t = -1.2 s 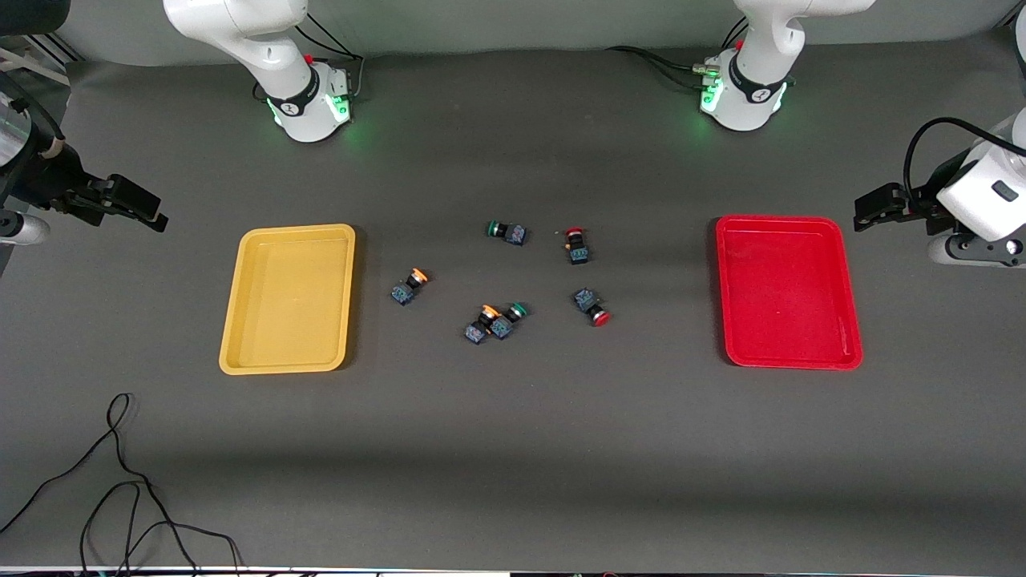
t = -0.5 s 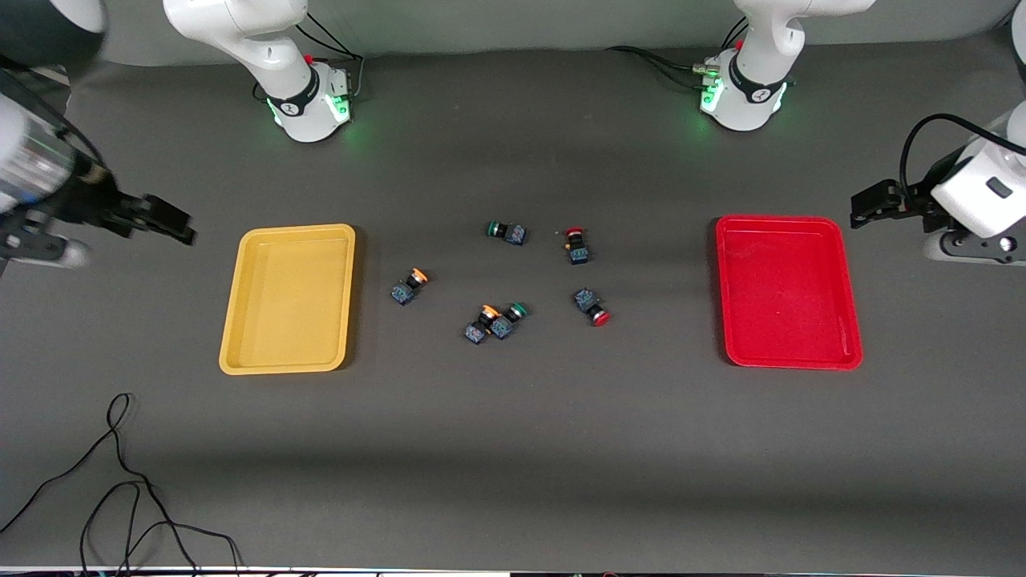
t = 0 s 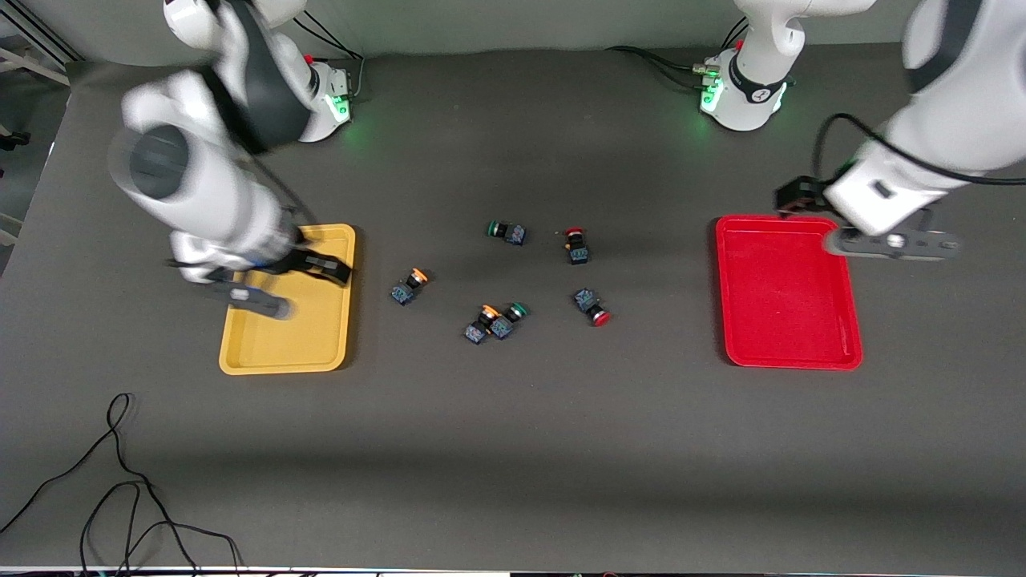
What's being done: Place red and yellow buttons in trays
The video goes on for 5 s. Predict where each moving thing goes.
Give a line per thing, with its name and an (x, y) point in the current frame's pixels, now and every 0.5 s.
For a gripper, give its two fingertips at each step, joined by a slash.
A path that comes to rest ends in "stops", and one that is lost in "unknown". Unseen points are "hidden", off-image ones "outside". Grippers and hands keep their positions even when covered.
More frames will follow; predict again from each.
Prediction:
yellow push button: (409, 287) (409, 287) (409, 287) (402, 286) (329, 277) (292, 277) stops
red push button: (575, 245) (575, 245) (575, 245) hidden hidden hidden hidden hidden (787, 281) (764, 296) hidden
robot's left gripper: (782, 214)/(846, 216) (649, 205)/(706, 202) (571, 214)/(619, 207) (564, 250)/(604, 241) (561, 252)/(596, 243) (571, 253)/(587, 248) (596, 260)/(615, 254) (732, 259)/(754, 255) (766, 293)/(785, 292) (754, 300)/(784, 298) (722, 295)/(767, 283)
robot's right gripper: (295, 268)/(344, 283) (359, 288)/(397, 305) (382, 285)/(414, 302) (392, 290)/(406, 299) (303, 277)/(320, 286) (274, 276)/(298, 287) (332, 309)/(370, 330) (435, 329)/(470, 351) (451, 331)/(483, 353) (462, 334)/(484, 349) (464, 341)/(478, 351)

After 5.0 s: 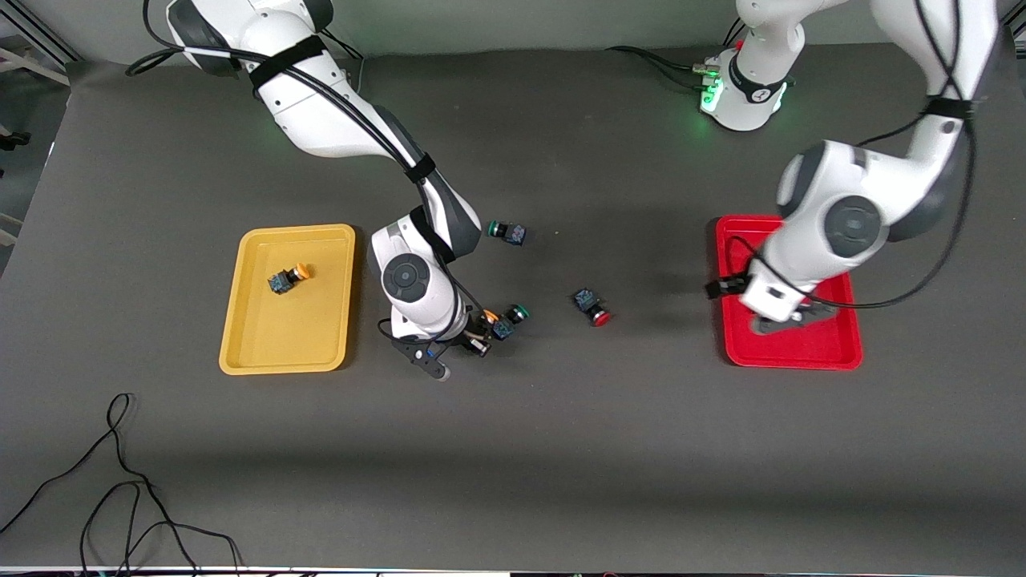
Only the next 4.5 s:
yellow push button: (481, 327) (403, 329) (360, 333) (316, 337) (301, 338) stops
red push button: (592, 306) (592, 306) hidden hidden hidden hidden (810, 282) (816, 292) stops
robot's left gripper: (719, 294)/(764, 282) (617, 292)/(655, 270) (570, 312)/(602, 286) (580, 321)/(601, 302) (596, 315)/(611, 304) (729, 284)/(748, 278) (814, 288)/(834, 287) (818, 292)/(858, 291) (870, 271)/(925, 272) (879, 223)/(944, 226)
robot's right gripper: (464, 341)/(478, 351) (384, 347)/(399, 357) (312, 348)/(328, 357) (268, 349)/(294, 361) (161, 333)/(200, 354) (60, 270)/(113, 283) (61, 264)/(118, 267) (71, 269)/(128, 271) (76, 269)/(132, 271) (81, 270)/(136, 270)

